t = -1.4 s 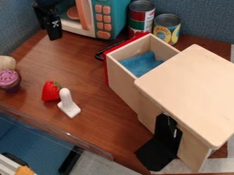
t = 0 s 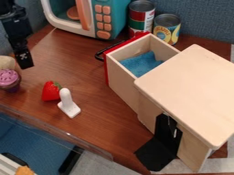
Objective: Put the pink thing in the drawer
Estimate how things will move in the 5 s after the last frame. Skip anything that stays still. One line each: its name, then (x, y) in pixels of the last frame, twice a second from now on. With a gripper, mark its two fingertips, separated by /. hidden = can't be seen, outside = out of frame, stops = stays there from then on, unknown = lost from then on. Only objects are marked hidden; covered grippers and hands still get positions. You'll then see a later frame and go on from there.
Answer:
pink frosted toy cupcake: (9, 81) (9, 81) (8, 80) (6, 79) (5, 77) (10, 71) (27, 52) (71, 41) (121, 47) (132, 51) (144, 55)
black robot gripper: (27, 67)/(18, 54) (13, 71)/(5, 59) (2, 79)/(0, 66) (1, 81)/(0, 67) (0, 82)/(0, 72) (3, 76)/(2, 67) (19, 56)/(18, 48) (64, 42)/(62, 36) (115, 48)/(111, 41) (129, 50)/(121, 44) (142, 53)/(132, 46)

